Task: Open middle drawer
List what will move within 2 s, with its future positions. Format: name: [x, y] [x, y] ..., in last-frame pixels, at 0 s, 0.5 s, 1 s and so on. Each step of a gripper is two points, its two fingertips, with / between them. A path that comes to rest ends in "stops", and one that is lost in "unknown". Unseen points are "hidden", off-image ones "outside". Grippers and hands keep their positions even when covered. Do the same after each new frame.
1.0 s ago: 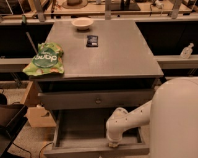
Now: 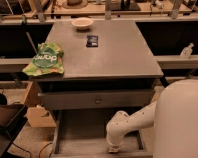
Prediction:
robot gripper: [114, 152]/[114, 150] [114, 152]/[114, 150] [114, 153]/[113, 149] [114, 156]/[113, 145] [114, 157]/[113, 143]

